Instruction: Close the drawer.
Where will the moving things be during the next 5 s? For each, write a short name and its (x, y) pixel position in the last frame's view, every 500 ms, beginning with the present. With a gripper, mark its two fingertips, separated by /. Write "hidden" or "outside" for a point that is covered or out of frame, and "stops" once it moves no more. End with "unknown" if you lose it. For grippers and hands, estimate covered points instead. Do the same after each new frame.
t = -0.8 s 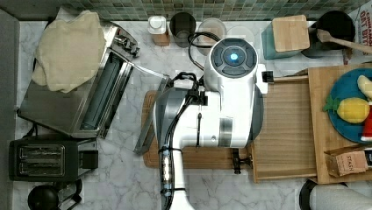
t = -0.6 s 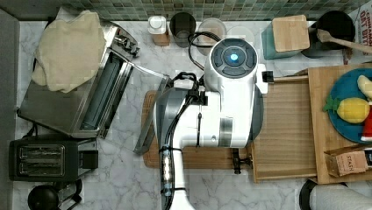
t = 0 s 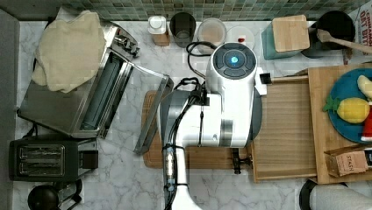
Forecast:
wooden drawer with black handle: (282, 129) (282, 129) (282, 129) (282, 129) (282, 129) (283, 129) (291, 128) (317, 127) (333, 125) stops
gripper: (222, 106)/(218, 103) (219, 102)/(214, 100) (213, 117)/(209, 116) (214, 122)/(209, 123) (222, 122)/(217, 122) (232, 124)/(227, 124) (241, 123)/(236, 124) (266, 121)/(261, 122) (293, 118)/(289, 118) stops

